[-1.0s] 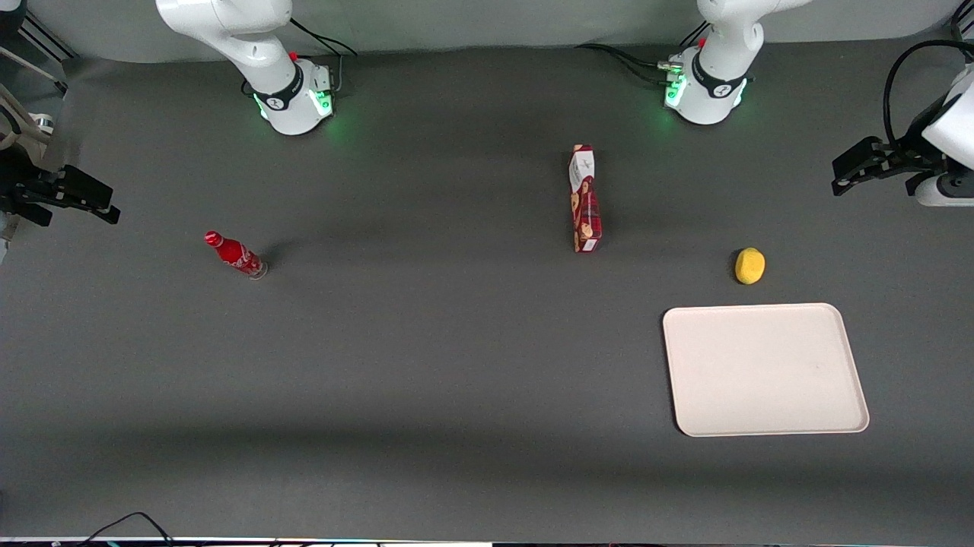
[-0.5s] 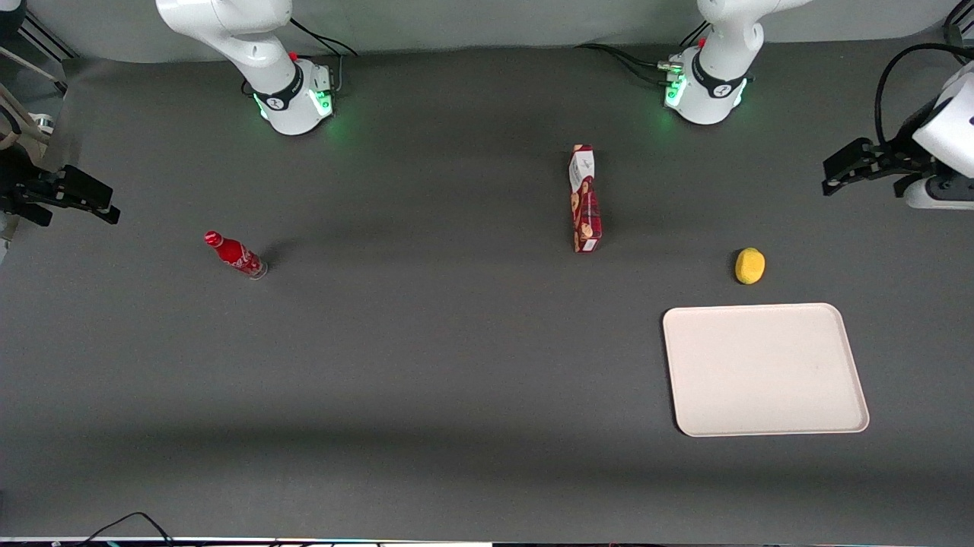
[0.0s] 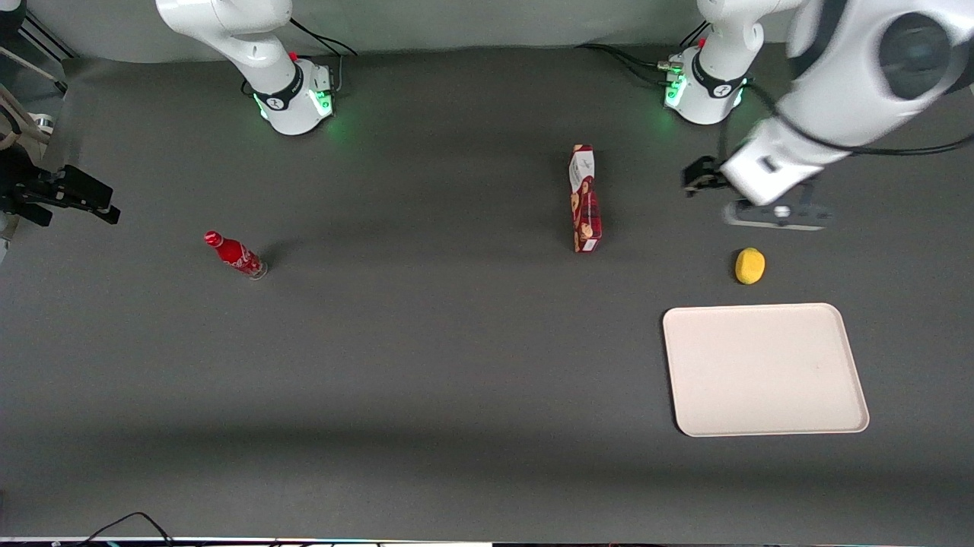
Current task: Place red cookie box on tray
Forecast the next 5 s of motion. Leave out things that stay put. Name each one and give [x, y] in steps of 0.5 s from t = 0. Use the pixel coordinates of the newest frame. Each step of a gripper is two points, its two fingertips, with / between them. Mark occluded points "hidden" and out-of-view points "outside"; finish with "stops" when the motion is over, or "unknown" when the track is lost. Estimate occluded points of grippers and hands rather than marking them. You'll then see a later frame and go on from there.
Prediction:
red cookie box: [584, 199] [584, 199] [584, 199] [584, 199] [584, 199] [585, 200] [587, 206] [627, 224] [735, 265] [833, 312] [847, 349]
gripper: [694, 191]/[749, 195] [604, 192]/[648, 194] [574, 189]/[614, 191] [565, 191]/[602, 194] [561, 188]/[595, 192] [572, 191]/[586, 193] [582, 200]/[584, 200] [613, 214]/[616, 214] [733, 258]/[736, 258] [862, 312]/[864, 312] [854, 353]/[856, 353]

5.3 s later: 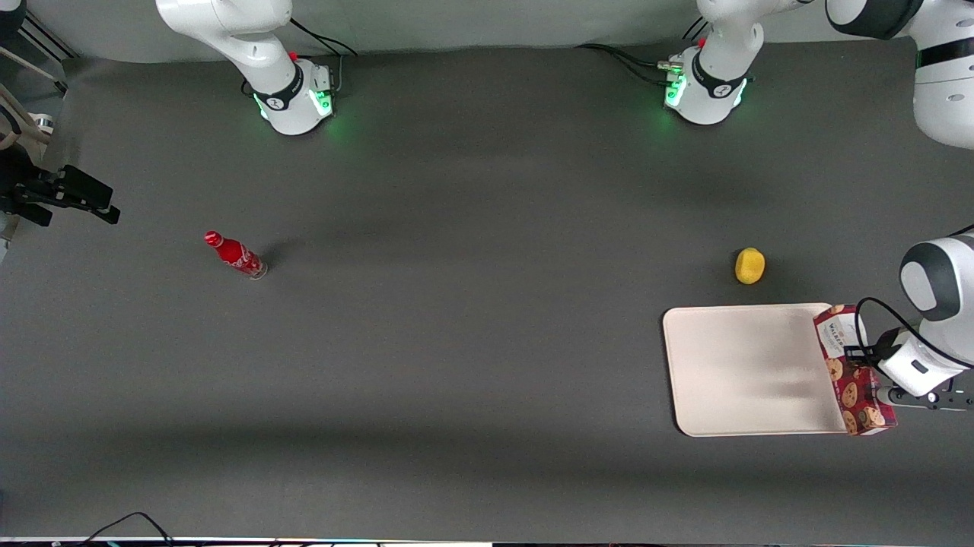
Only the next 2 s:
gripper: [851, 363]/[854, 363] [850, 363]/[853, 363] [842, 367]/[881, 369] [866, 339]/[922, 341] [842, 247]/[905, 247]

